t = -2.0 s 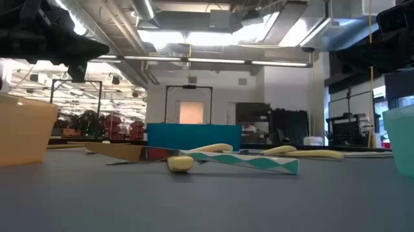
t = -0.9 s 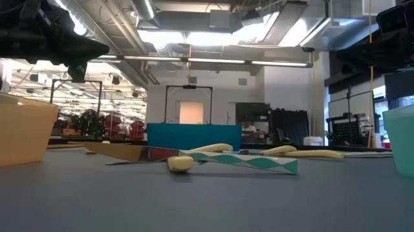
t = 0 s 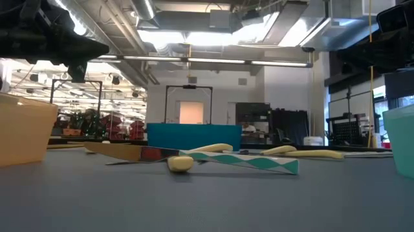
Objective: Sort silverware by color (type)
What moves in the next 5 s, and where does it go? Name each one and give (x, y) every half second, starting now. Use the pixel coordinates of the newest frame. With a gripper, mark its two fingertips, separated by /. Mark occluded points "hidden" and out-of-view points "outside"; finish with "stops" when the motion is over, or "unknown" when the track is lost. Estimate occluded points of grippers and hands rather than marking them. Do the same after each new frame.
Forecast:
robot's right gripper: (349, 50)/(338, 54) (344, 51)/(335, 57) (334, 52)/(322, 66) (333, 49)/(320, 67) (332, 28)/(318, 49) (310, 36)/(299, 50) (285, 82)/(274, 85) (283, 129)/(270, 126) (285, 153)/(271, 150) (283, 161)/(269, 157) (282, 161)/(273, 159)

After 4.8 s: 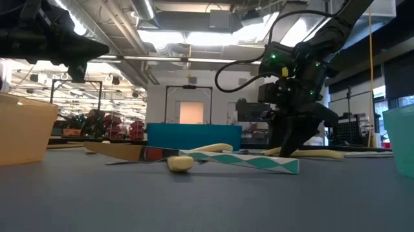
yellow-handled knife: (250, 154) (252, 155) (253, 154) (253, 151) (251, 132) (246, 98) (241, 63) (272, 32) (332, 13) hidden hidden
knife with green and white patterned handle: (191, 157) (191, 157) (189, 157) (187, 156) (182, 155) stops
yellow-handled utensil: (178, 162) (178, 162) (175, 161) (171, 161) stops
yellow-handled utensil: (173, 154) (173, 154) (165, 155) (159, 155) stops
robot's right gripper: (283, 161)/(272, 158) (282, 161)/(274, 159) (281, 161)/(275, 159) (277, 154)/(275, 153) (274, 136)/(272, 136) (268, 103)/(266, 104) (267, 62)/(264, 64) (300, 35)/(296, 38) (388, 8)/(381, 12) outside outside

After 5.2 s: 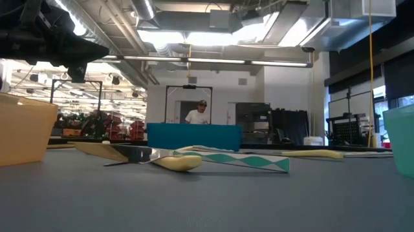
robot's left gripper: (108, 51)/(108, 51) (108, 51)/(108, 51) (108, 51)/(108, 51) (108, 51)/(108, 51) (108, 51)/(108, 51) (108, 49)/(108, 49) (108, 47)/(108, 46) (111, 54)/(106, 41) (121, 34)/(115, 19) (155, 27)/(152, 12) (196, 29)/(195, 13)
robot's right gripper: outside outside outside outside outside outside outside outside outside outside/(336, 2) (313, 19)/(310, 25)

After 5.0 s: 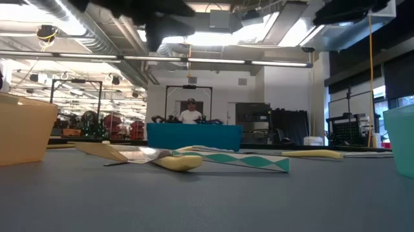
knife with green and white patterned handle: (182, 155) (182, 155) (182, 155) (182, 155) (182, 155) (182, 155) (181, 155) (179, 155) (180, 155) (184, 142) (193, 110)
robot's left gripper: (196, 29)/(195, 13) (202, 48)/(198, 29) (148, 101)/(138, 91) (146, 131)/(136, 125) (208, 116)/(207, 104) (227, 153)/(229, 150) (212, 162)/(211, 160) (212, 161)/(211, 161) (213, 161)/(213, 160) (214, 158)/(214, 158) (226, 112)/(227, 111)
robot's right gripper: (313, 19)/(310, 25) (286, 30)/(284, 37) (284, 36)/(282, 43) (278, 60)/(276, 64) stops

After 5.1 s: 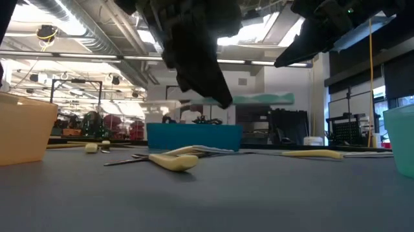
knife with green and white patterned handle: (195, 103) (162, 39) (87, 23) (24, 25) (5, 82) hidden hidden hidden hidden hidden hidden
robot's left gripper: (227, 101)/(228, 100) (197, 38)/(197, 35) (94, 30)/(94, 27) (5, 24)/(5, 21) outside outside outside outside outside outside outside

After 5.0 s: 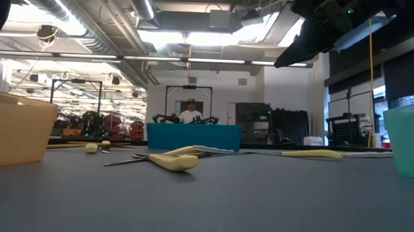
robot's left gripper: outside (25, 29)/(22, 1) (86, 30)/(89, 11) (133, 34)/(141, 19) (167, 26)/(174, 10) (186, 24)/(190, 7) (209, 33)/(213, 15) (222, 54)/(218, 35) (177, 108)/(158, 102) (179, 108)/(159, 105) (196, 115)/(178, 110)

